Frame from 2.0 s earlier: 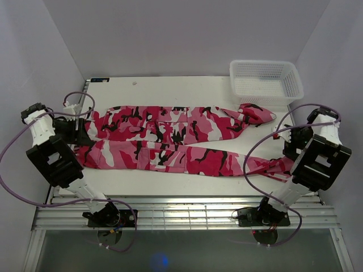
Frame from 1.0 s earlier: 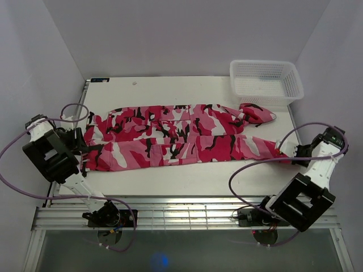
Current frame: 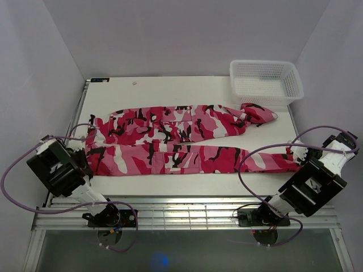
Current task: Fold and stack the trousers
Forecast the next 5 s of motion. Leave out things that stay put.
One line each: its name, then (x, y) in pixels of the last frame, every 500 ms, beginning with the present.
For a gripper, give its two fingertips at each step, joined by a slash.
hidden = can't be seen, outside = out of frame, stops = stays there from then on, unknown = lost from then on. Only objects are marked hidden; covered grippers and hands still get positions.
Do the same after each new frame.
pink camouflage trousers: (176, 141) (190, 124) (193, 134) (172, 148) (171, 153) (171, 153) (171, 154) (172, 155) stops
white plastic basket: (266, 83) (266, 83) (266, 83) (266, 83) (266, 83) (266, 83) (266, 83) (266, 83) (266, 87) (265, 90) (266, 91)
robot's left gripper: (92, 173)/(92, 173) (76, 122)/(76, 122) (73, 133)/(73, 133) (75, 171)/(75, 171) (57, 165)/(69, 165) (87, 137)/(98, 139) (90, 138)/(100, 138) (88, 144)/(97, 144) (88, 149)/(95, 148) stops
robot's right gripper: (310, 167)/(310, 167) (311, 102)/(311, 102) (318, 139)/(318, 139) (309, 188)/(309, 188) (317, 170)/(328, 155) (264, 133)/(269, 118) (259, 122)/(261, 115) (275, 117)/(275, 117) (278, 139)/(278, 135) (271, 112)/(281, 97) (279, 139)/(288, 135)

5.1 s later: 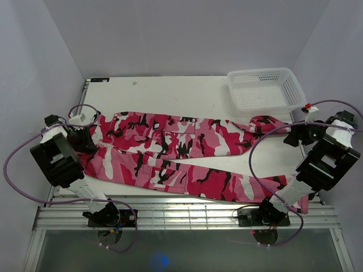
pink camouflage trousers: (174, 157) (174, 157) (176, 158) (179, 161) (179, 167) (177, 162) (176, 161) (176, 161) (175, 161) (175, 159) (174, 157)
white plastic basket: (266, 92) (266, 92) (266, 92) (266, 92) (266, 91) (266, 88) (264, 84) stops
robot's left gripper: (88, 149)/(96, 148) (87, 137)/(98, 135) (91, 117)/(102, 116) (103, 121)/(103, 121) (76, 123)/(76, 123) (68, 123)/(68, 123) (71, 128)/(82, 125) (115, 135)/(121, 138) (152, 163)/(155, 170) (156, 170)/(156, 170) (153, 153)/(153, 153)
robot's right gripper: (283, 141)/(294, 137) (277, 137)/(286, 129) (283, 133)/(283, 133) (301, 135)/(301, 135) (301, 147)/(300, 146) (281, 121)/(285, 105) (277, 139)/(288, 133) (272, 162)/(278, 156) (275, 190)/(277, 184) (278, 176)/(278, 176) (279, 169)/(285, 159)

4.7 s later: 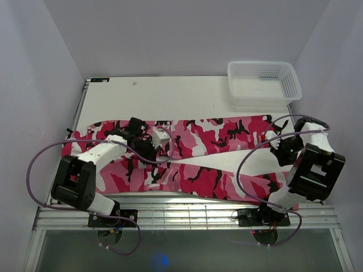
pink camouflage trousers: (175, 158) (173, 156) (172, 157) (172, 157) (172, 157) (173, 157) (172, 158) (171, 156) (169, 154) stops
robot's left gripper: (156, 163)/(156, 163) (151, 159)/(151, 159) (147, 164)/(147, 164) (139, 160)/(145, 172) (143, 172)/(146, 181) (149, 171)/(149, 180) (159, 147)/(162, 157) (161, 139)/(161, 139) (149, 125)/(152, 128) (140, 130)/(145, 137) (137, 151)/(139, 153)
robot's right gripper: (280, 166)/(280, 166) (278, 170)/(285, 162) (281, 169)/(281, 169) (285, 163)/(285, 163) (286, 163)/(286, 163) (287, 156)/(287, 156) (284, 173)/(289, 161) (281, 169)/(281, 168) (280, 194)/(280, 194) (280, 194)/(280, 194) (284, 192)/(284, 192)

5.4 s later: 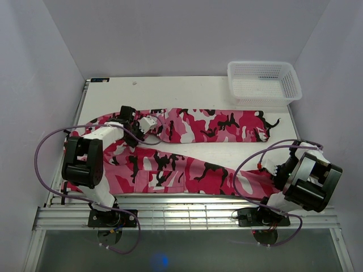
pink camouflage trousers: (168, 154) (170, 153) (171, 153) (172, 153) (175, 153) (175, 153) (178, 154) (182, 155) stops
robot's left gripper: (135, 144)/(135, 144) (133, 132)/(139, 137) (134, 139)/(141, 147) (130, 171)/(135, 178) (128, 172)/(132, 179) (124, 145)/(135, 154) (106, 152)/(119, 156) (101, 157)/(114, 161) (101, 158)/(114, 163) (91, 119)/(108, 126) (85, 96)/(101, 100)
robot's right gripper: (286, 192)/(286, 192) (284, 181)/(285, 177) (277, 156)/(279, 150) (272, 164)/(272, 163) (277, 155)/(279, 149) (248, 132)/(250, 128) (264, 138)/(265, 137) (285, 150)/(285, 149) (290, 153)/(294, 150) (291, 123)/(307, 109) (280, 132)/(293, 119)

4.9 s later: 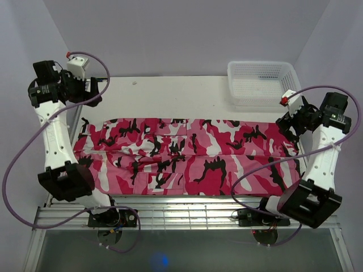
pink camouflage trousers: (183, 158) (183, 158) (183, 158) (183, 158) (183, 158) (183, 158) (184, 156) (185, 150) (185, 167) (178, 171) (178, 171)
robot's left gripper: (83, 93)/(101, 99) (88, 109)/(99, 111) (91, 108)/(100, 110) (90, 106)/(99, 109) (87, 104)/(97, 110) (88, 120)/(95, 127) (93, 124)/(93, 124) (82, 106)/(82, 106) (66, 145)/(66, 145) (65, 171)/(78, 179) (56, 147)/(70, 159)
robot's right gripper: (279, 131)/(294, 117) (287, 134)/(298, 126) (287, 127)/(297, 118) (280, 130)/(286, 121) (283, 130)/(283, 129) (284, 132)/(284, 132) (287, 126)/(287, 126) (302, 108)/(302, 108) (310, 164)/(310, 164) (293, 197)/(308, 189) (307, 176)/(322, 164)

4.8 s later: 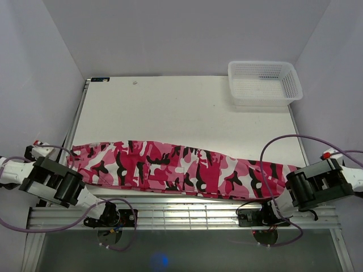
pink camouflage trousers: (178, 171) (178, 171) (181, 163) (179, 152) (178, 151) stops
robot's left gripper: (45, 161)/(61, 171) (90, 154)/(100, 164) (97, 162)/(105, 163) (91, 153)/(100, 156) (86, 148)/(96, 153) stops
robot's right gripper: (309, 187)/(326, 178) (280, 179)/(286, 167) (275, 167)/(279, 160) (280, 139)/(289, 129) (286, 160)/(292, 148) (278, 165)/(283, 153) (281, 158)/(281, 158) (286, 140)/(290, 130) (273, 167)/(278, 156) (278, 158)/(278, 158) (281, 130)/(281, 130)

